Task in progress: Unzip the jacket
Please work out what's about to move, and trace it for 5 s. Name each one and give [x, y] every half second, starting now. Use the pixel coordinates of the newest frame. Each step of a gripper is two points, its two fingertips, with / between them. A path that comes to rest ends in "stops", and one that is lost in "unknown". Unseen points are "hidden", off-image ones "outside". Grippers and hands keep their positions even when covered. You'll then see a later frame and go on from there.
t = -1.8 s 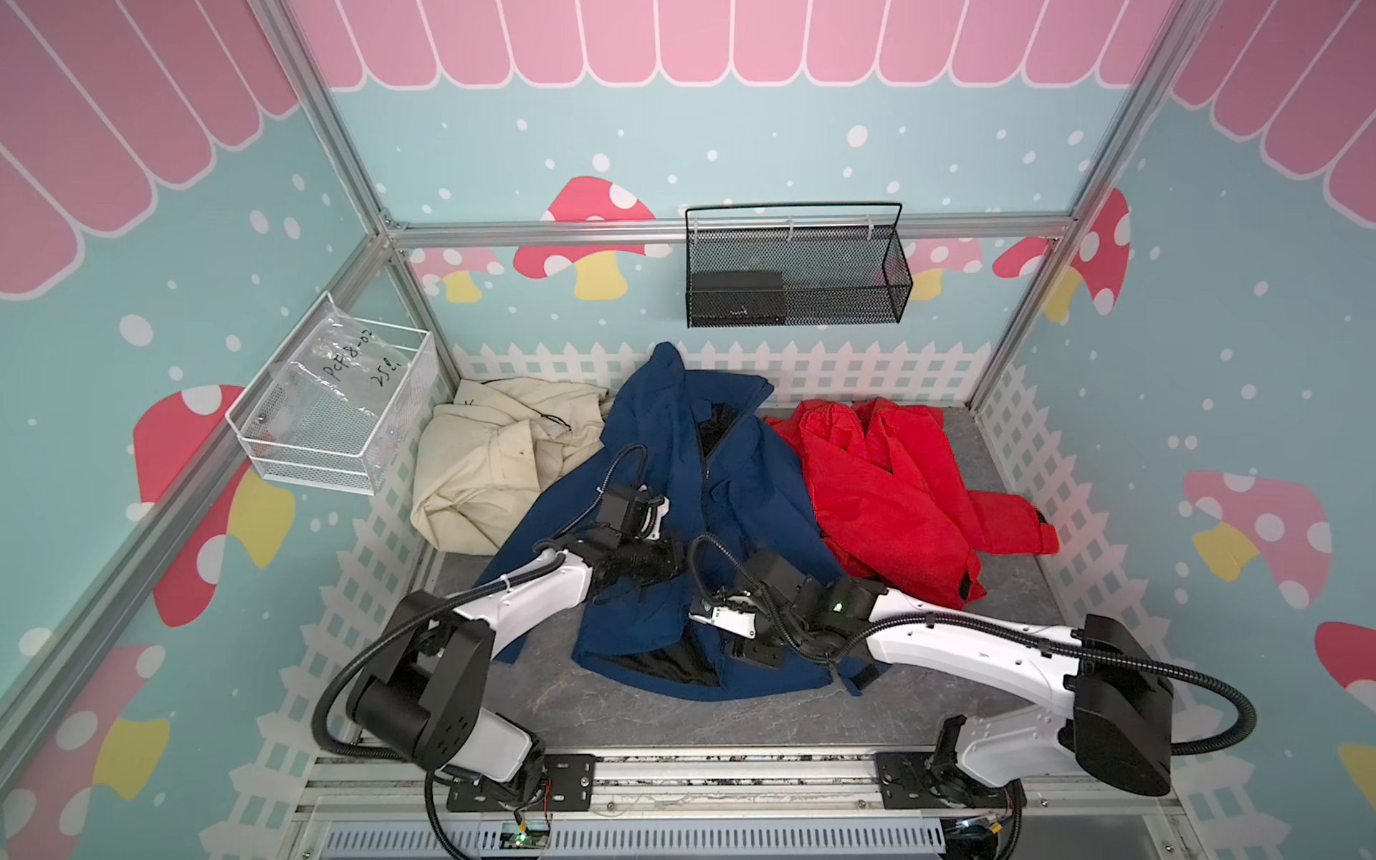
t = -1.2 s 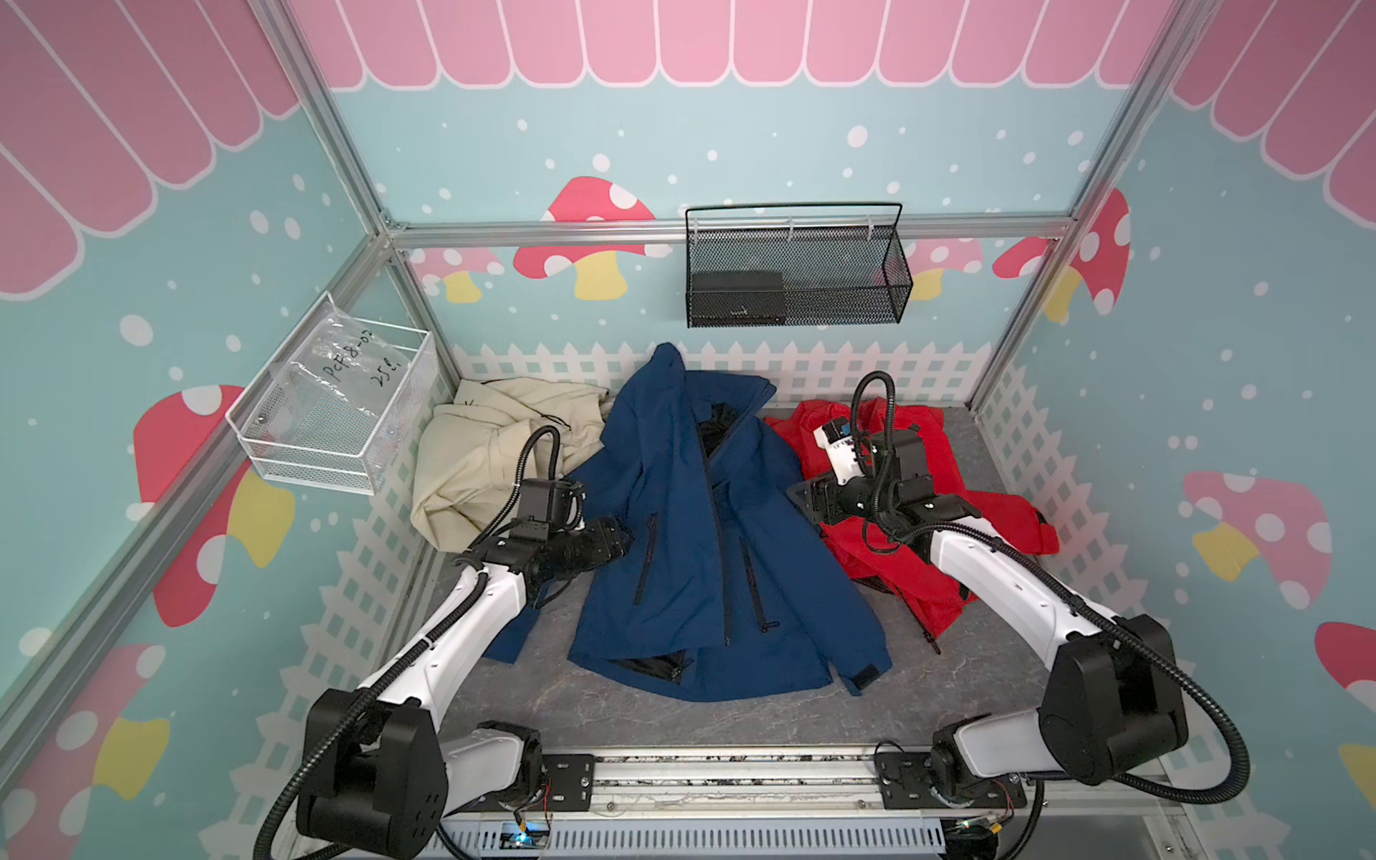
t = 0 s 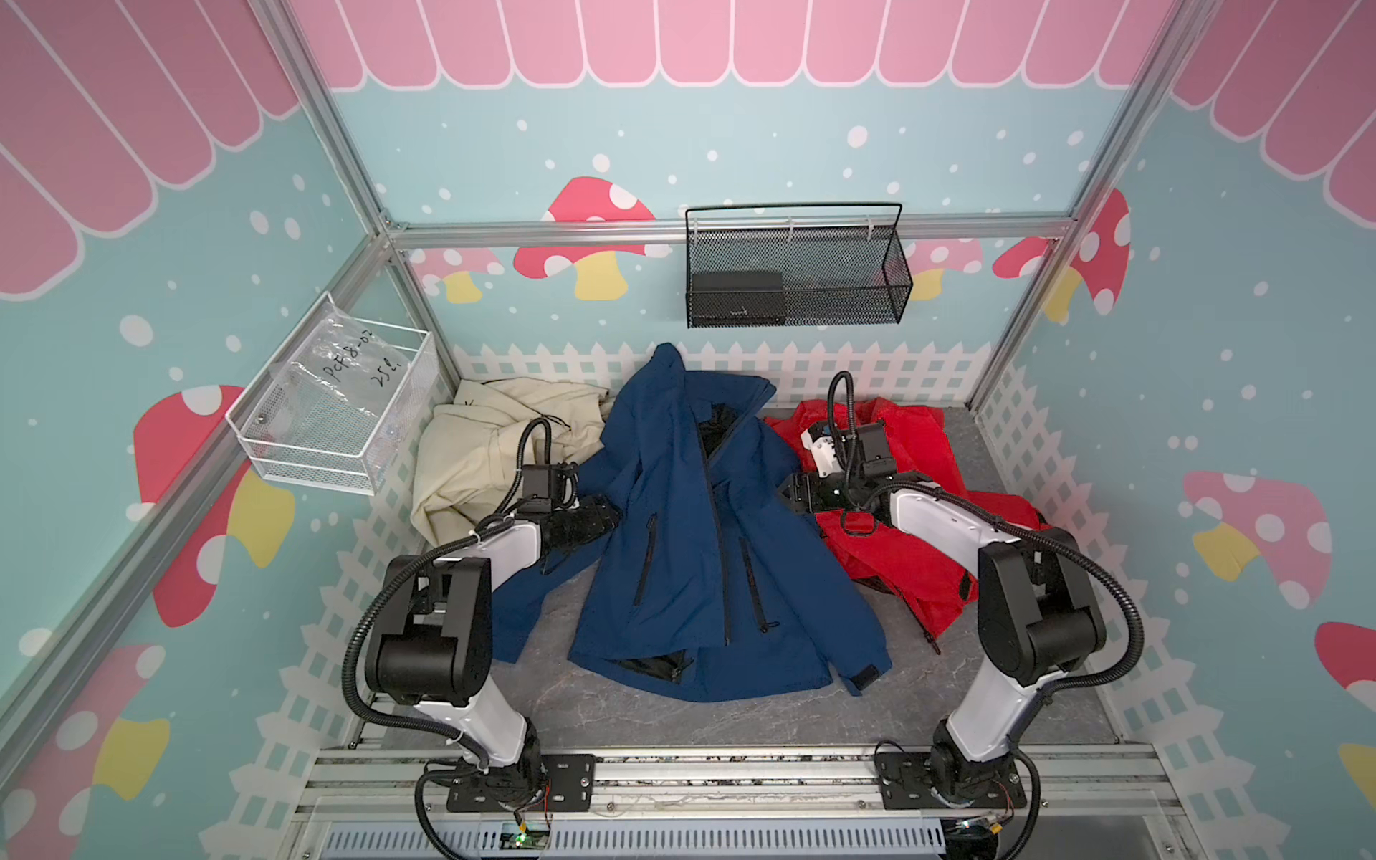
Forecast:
blue jacket: [697, 537] [698, 539] [701, 542] [725, 535] [762, 523] [783, 521] [791, 524] [806, 520] stops
red jacket: [903, 503] [903, 503] [903, 503] [908, 504] [915, 506] [921, 507] [926, 506] [940, 501] stops
robot's left gripper: [592, 530]/[621, 513] [598, 535]/[624, 519] [616, 533]/[634, 521] [649, 538]/[649, 538] [757, 476]/[758, 476] [810, 494]/[811, 494] [835, 504]/[835, 504] [820, 504]/[838, 498] [676, 485]/[704, 476] [542, 531]/[577, 495] [533, 520]/[559, 480]
robot's right gripper: [777, 492]/[808, 489] [769, 500]/[793, 497] [771, 499]/[786, 498] [780, 494]/[782, 494] [815, 394]/[818, 394] [822, 441]/[824, 441] [851, 456]/[853, 456] [846, 438]/[879, 441] [824, 421]/[863, 409] [751, 465]/[784, 455] [750, 467]/[784, 458]

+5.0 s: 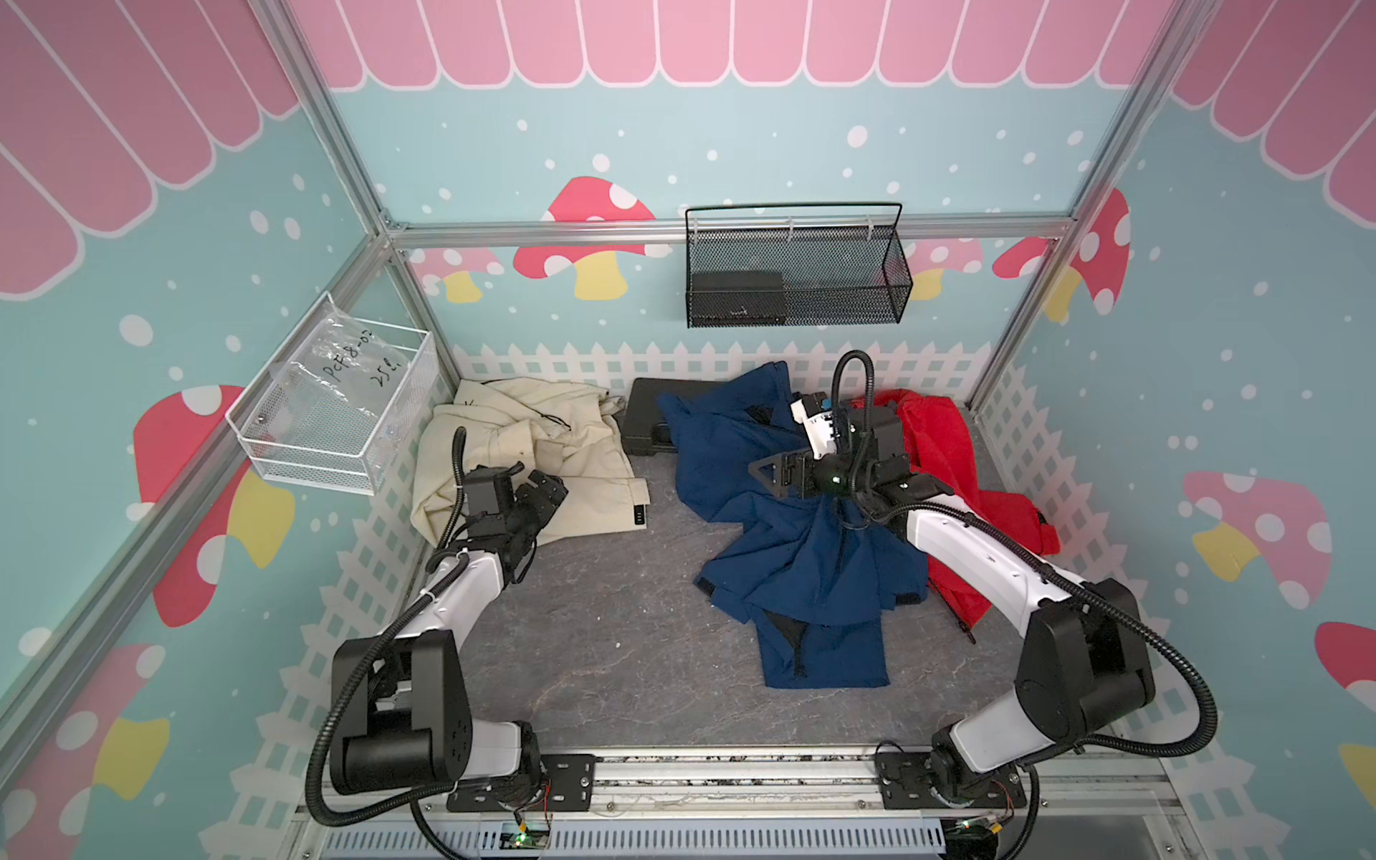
cream jacket: [516, 464] [516, 464] [519, 466] [530, 464] [545, 460] [559, 438] [570, 389] [590, 360] [618, 345] [645, 329] [660, 322]
robot's left gripper: [533, 520]/[559, 480] [523, 503]/[543, 470] [525, 479]/[533, 467] [532, 462]/[532, 462] [525, 374]/[526, 374] [528, 286]/[528, 285] [554, 202]/[554, 202] [570, 202]/[570, 202] [574, 209]/[575, 209] [535, 174]/[536, 173] [515, 120]/[515, 120]
robot's right gripper: [750, 467]/[784, 458] [749, 465]/[782, 457] [748, 465]/[782, 458] [747, 462]/[779, 452] [703, 482]/[723, 457] [683, 513]/[695, 473] [653, 497]/[659, 469] [623, 528]/[629, 488] [643, 464]/[659, 429] [731, 342]/[733, 340] [793, 276]/[795, 273]

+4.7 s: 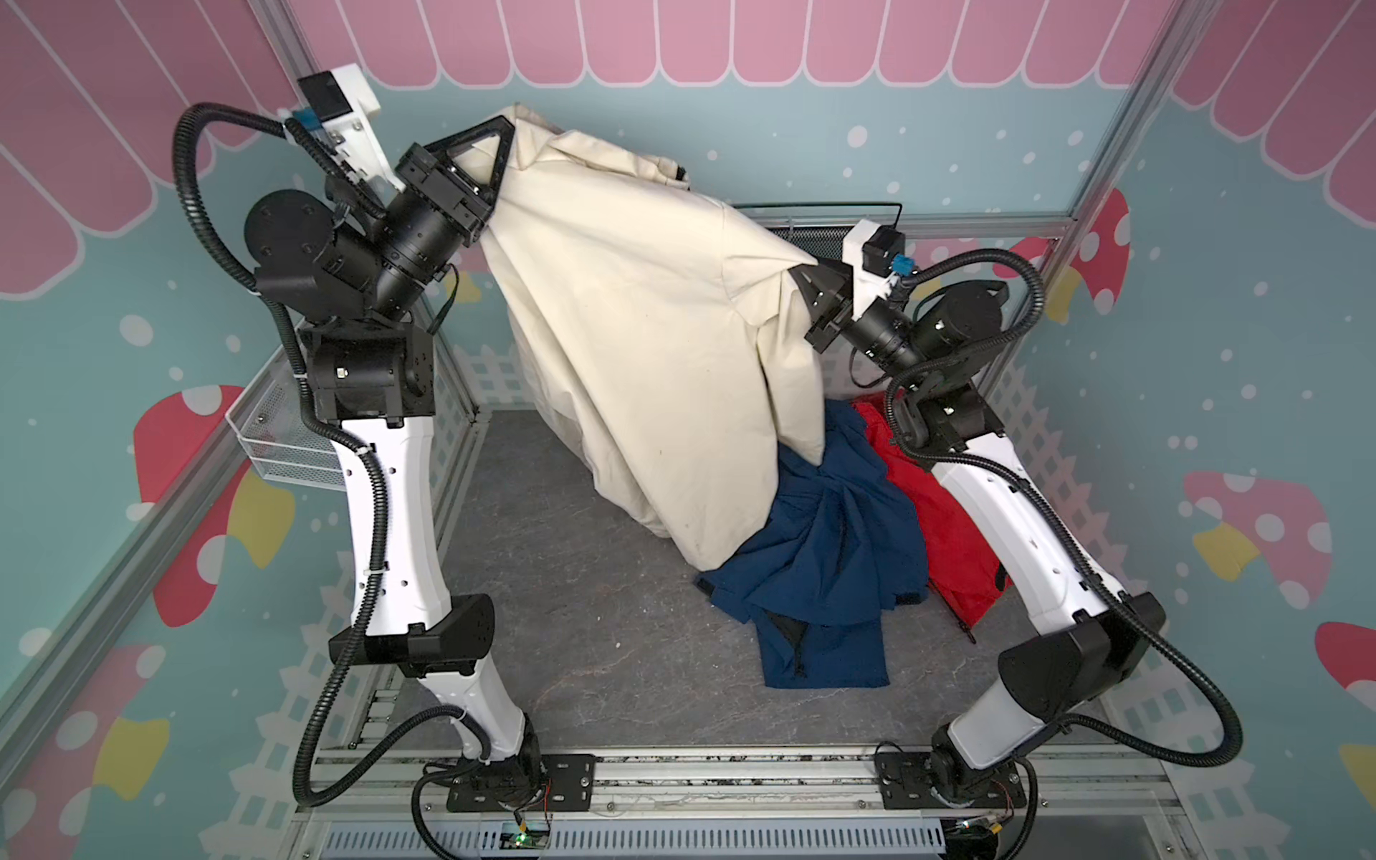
cream jacket: [656, 322] [633, 359] [594, 424] [606, 447] [619, 458] [635, 436] [656, 416] stops
robot's left gripper: [509, 128]/[509, 128] [542, 146]/[542, 146] [573, 193]/[573, 193] [601, 247]/[601, 246] [636, 259]/[636, 259] [592, 279]/[621, 267] [657, 395]/[705, 398] [714, 399]/[771, 400] [707, 368]/[708, 368] [642, 279]/[643, 280] [634, 275]/[635, 275]
robot's right gripper: [785, 256]/[788, 253] [712, 380]/[713, 377] [646, 453]/[661, 399] [710, 371]/[731, 325] [671, 346]/[685, 320] [687, 294]/[689, 293] [718, 237]/[721, 236] [719, 245]/[722, 244] [748, 243]/[751, 242] [855, 198]/[859, 195] [877, 207]/[881, 204]

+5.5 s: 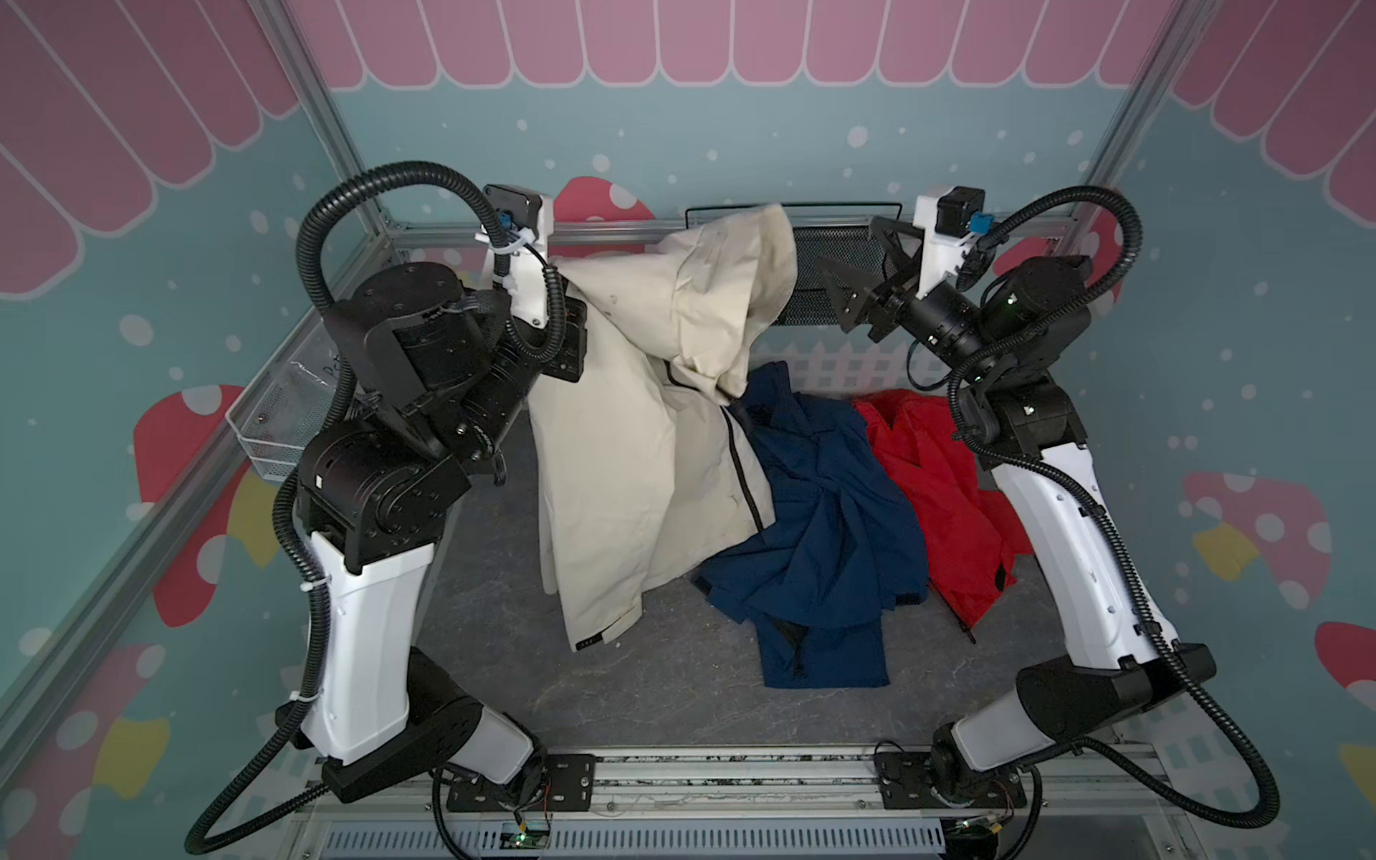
cream jacket: [647, 413] [649, 442] [651, 472] [662, 465] [679, 433] [697, 402] [690, 457] [684, 526] [680, 546] stops
robot's left gripper: [568, 271]/[569, 271] [591, 271]/[591, 271] [637, 301]/[637, 302] [633, 302]/[634, 303] [560, 260]/[561, 260] [515, 301]/[515, 301] [504, 250]/[505, 250] [523, 352]/[558, 340] [535, 409]/[574, 397] [550, 500]/[588, 488] [569, 502]/[607, 502]
robot's right gripper: [819, 257]/[872, 222] [789, 459]/[804, 413] [732, 458]/[737, 401] [720, 424]/[720, 420] [825, 312]/[827, 309] [941, 297]/[946, 293] [921, 233]/[925, 230] [773, 353]/[802, 340] [811, 421]/[844, 410] [811, 493]/[842, 485] [810, 489]/[841, 481]

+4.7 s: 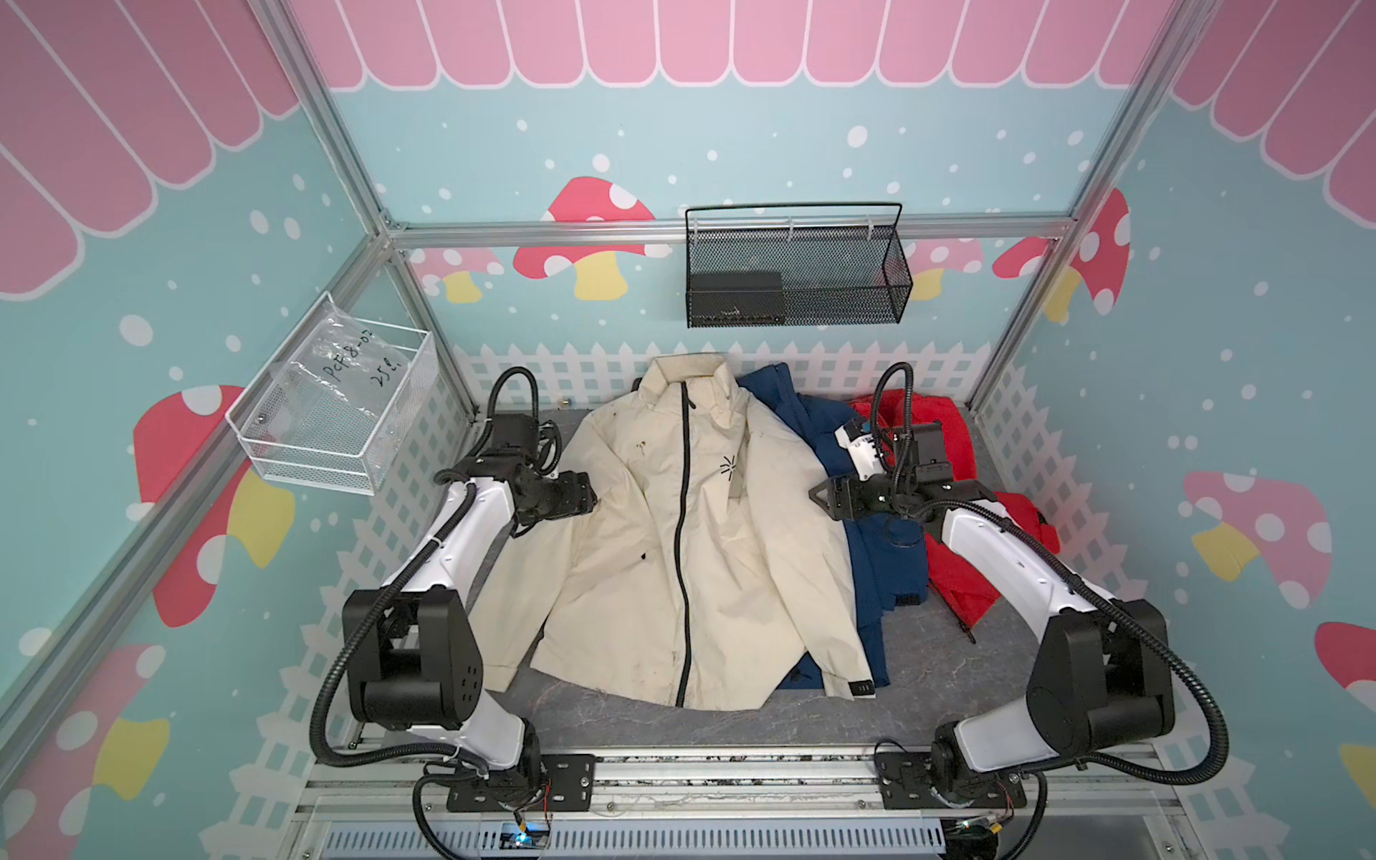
robot's left gripper: [556, 508]/[596, 500] [560, 518]/[595, 521] [553, 516]/[554, 516] [509, 499]/[509, 499] [491, 504]/[525, 489] [537, 553]/[567, 535] [551, 560]/[582, 543] [560, 553]/[590, 535] [586, 516]/[615, 502] [599, 475]/[630, 463] [636, 418]/[659, 406]
robot's right gripper: [810, 493]/[842, 485] [808, 490]/[839, 482] [824, 493]/[826, 492] [885, 433]/[887, 433] [876, 446]/[911, 446] [829, 568]/[851, 570] [805, 630]/[826, 635] [808, 632]/[810, 632] [840, 645]/[842, 645] [835, 625]/[869, 631] [775, 511]/[794, 506]

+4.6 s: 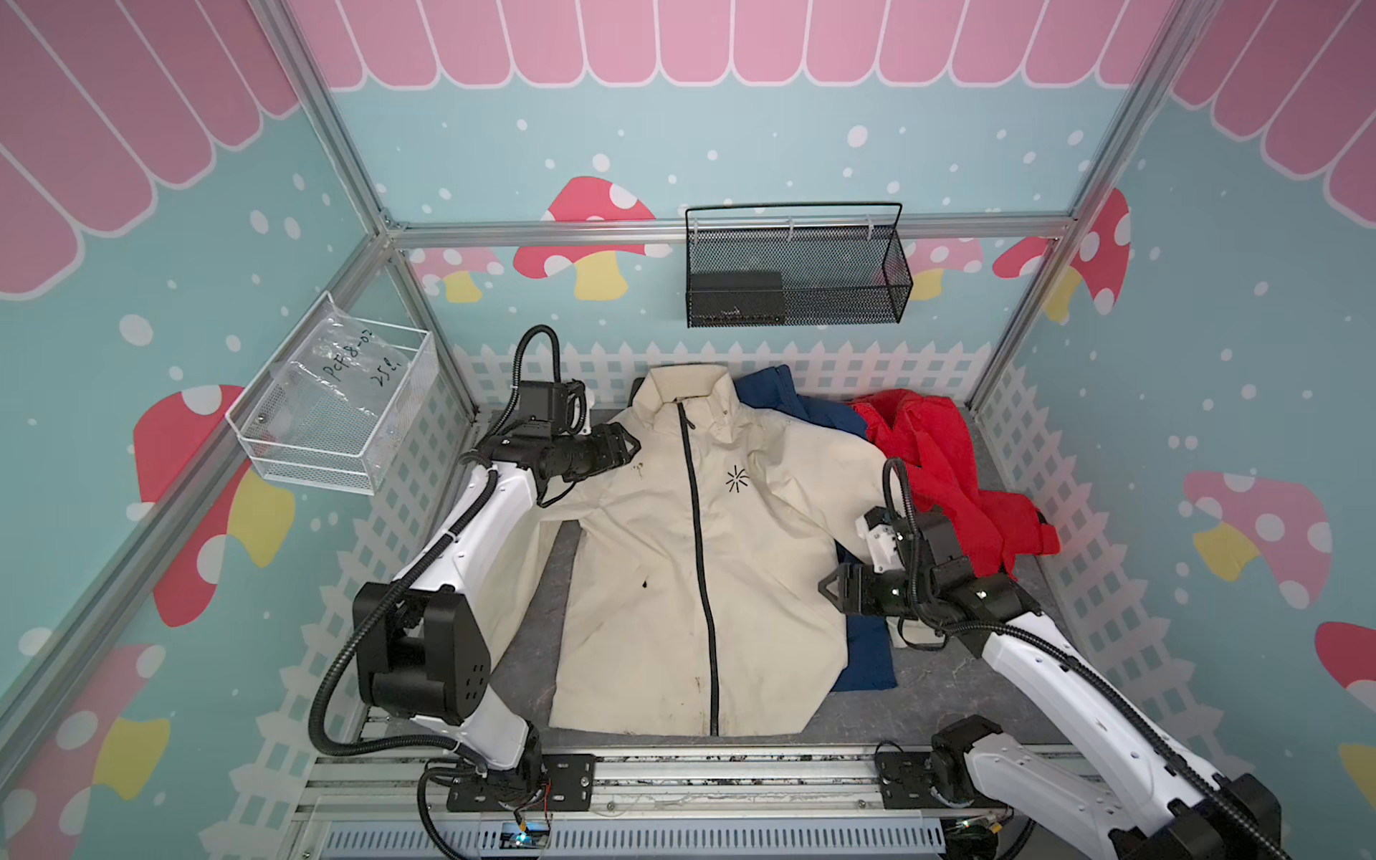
robot's left gripper: [609, 458]/[639, 446] [640, 416]/[661, 403] [645, 408]/[663, 399] [655, 418]/[671, 414] [655, 420]/[668, 419] [664, 422]/[665, 422] [666, 422]/[666, 422] [666, 420]/[666, 420] [665, 420]/[665, 420] [653, 411]/[669, 409] [640, 403]/[657, 415]
robot's right gripper: [820, 587]/[852, 590] [764, 496]/[782, 490] [723, 443]/[741, 434] [694, 437]/[712, 427] [689, 422]/[709, 412] [684, 422]/[698, 413] [679, 422]/[690, 414] [680, 422]/[689, 417] stops

